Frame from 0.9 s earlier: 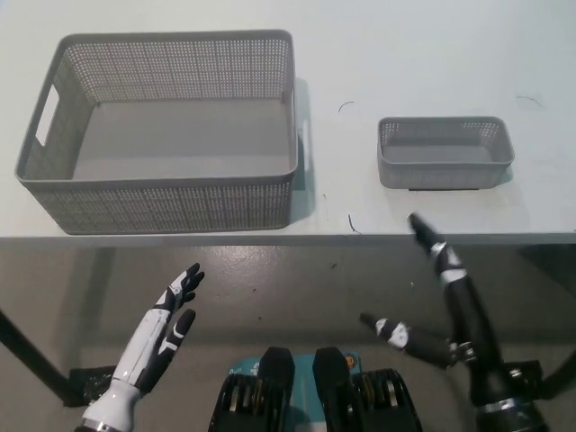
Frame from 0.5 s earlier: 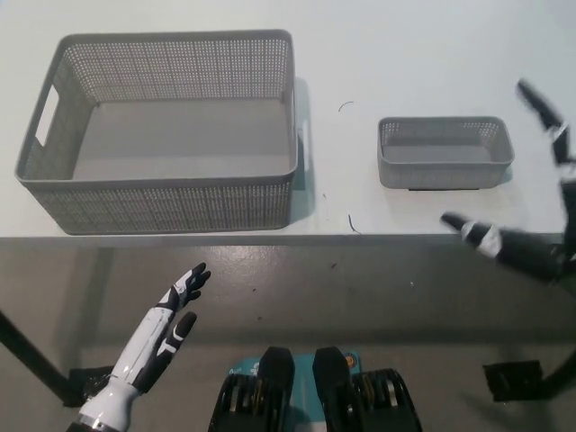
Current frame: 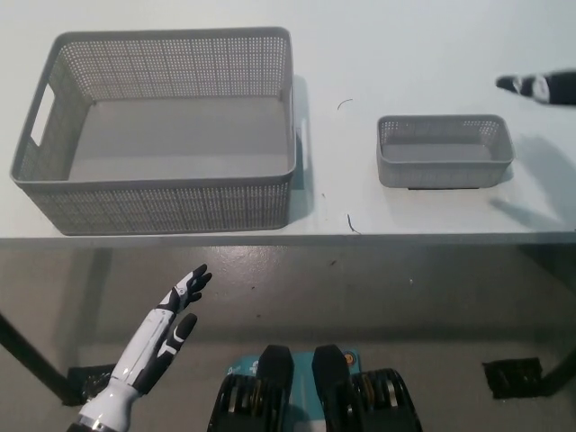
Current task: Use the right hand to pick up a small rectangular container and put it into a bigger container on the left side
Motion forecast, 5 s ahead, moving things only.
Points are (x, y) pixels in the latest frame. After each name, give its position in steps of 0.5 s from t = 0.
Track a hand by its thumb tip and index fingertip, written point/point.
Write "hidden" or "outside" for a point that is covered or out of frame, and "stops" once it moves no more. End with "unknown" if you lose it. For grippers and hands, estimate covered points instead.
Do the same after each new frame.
small gray rectangular basket: (446, 151) (446, 151) (446, 151) (446, 151) (446, 151) (450, 164) (444, 159) (435, 125) hidden hidden hidden
left hand: (194, 316)/(205, 266) (193, 316)/(203, 266) (196, 318)/(205, 268) (197, 321)/(204, 271) (196, 325)/(202, 275) (198, 329)/(205, 279) (199, 332)/(205, 283) (198, 339)/(204, 291) (201, 343)/(206, 294) (203, 340)/(209, 292) (207, 336)/(212, 287)
right hand: (498, 83)/(563, 0) (455, 76)/(459, 0) (446, 113)/(423, 49) (447, 139)/(414, 81) (451, 170)/(422, 109) (449, 199)/(424, 133) (430, 191)/(426, 130) (414, 153)/(424, 89) outside outside outside

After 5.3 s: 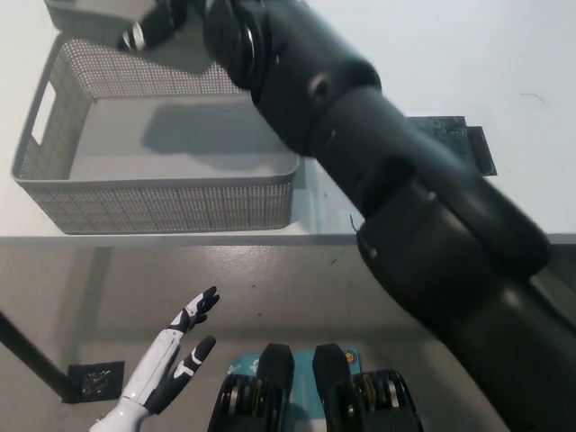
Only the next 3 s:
small gray rectangular basket: (136, 15) (193, 112) (214, 158) (215, 167) stops
left hand: (212, 337)/(215, 287) (219, 331)/(219, 280) (221, 327)/(222, 276) (223, 326)/(223, 276) (222, 326)/(224, 280) (218, 329)/(222, 285) (214, 334)/(219, 291)
right hand: (121, 44)/(131, 0) (167, 111)/(161, 24) outside outside outside (353, 313)/(376, 197) (358, 396)/(392, 274)

